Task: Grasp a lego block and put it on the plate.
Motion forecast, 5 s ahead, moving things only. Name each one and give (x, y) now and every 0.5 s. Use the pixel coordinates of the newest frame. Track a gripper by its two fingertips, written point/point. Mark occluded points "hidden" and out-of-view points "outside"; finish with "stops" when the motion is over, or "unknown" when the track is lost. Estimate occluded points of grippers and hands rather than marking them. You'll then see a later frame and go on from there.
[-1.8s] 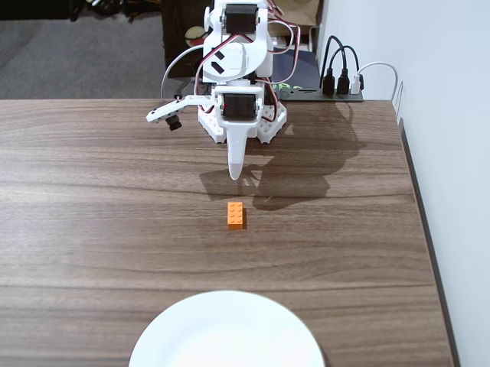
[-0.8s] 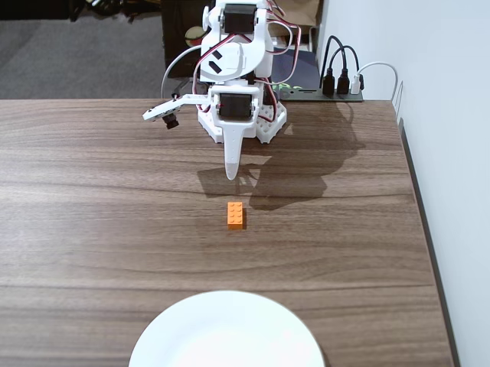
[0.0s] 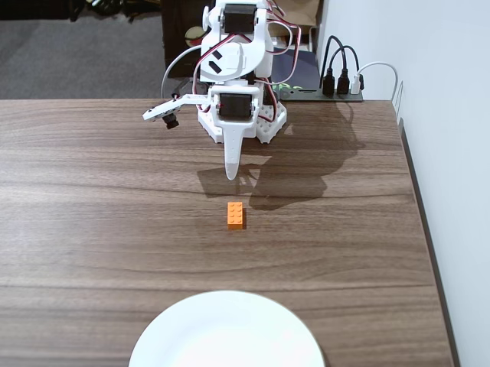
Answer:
orange lego block: (235, 216) (235, 216) (235, 216) (235, 216) (235, 216) (235, 216) hidden hidden (228, 219) (226, 224) (217, 243)
gripper: (231, 179)/(231, 179) (231, 184)/(231, 184) (225, 194)/(225, 194) (214, 184)/(214, 184) (213, 191)/(221, 191) (217, 205)/(248, 206) (217, 217)/(246, 218) (218, 219)/(227, 219) (220, 219)/(229, 220) (219, 226)/(229, 227) (213, 247)/(223, 248)

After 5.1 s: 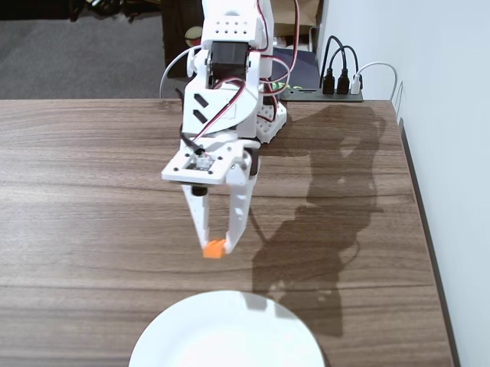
orange lego block: (214, 248) (201, 298) (210, 336) (226, 331) (236, 344) stops
gripper: (210, 253)/(220, 254) (197, 301)/(208, 303) (208, 341)/(218, 343) (224, 335)/(234, 338) (223, 336)/(245, 343) (225, 309)/(244, 317) (229, 237)/(229, 237) (225, 197)/(225, 197) (230, 186)/(230, 186) (233, 182)/(233, 182) (233, 179)/(233, 179)

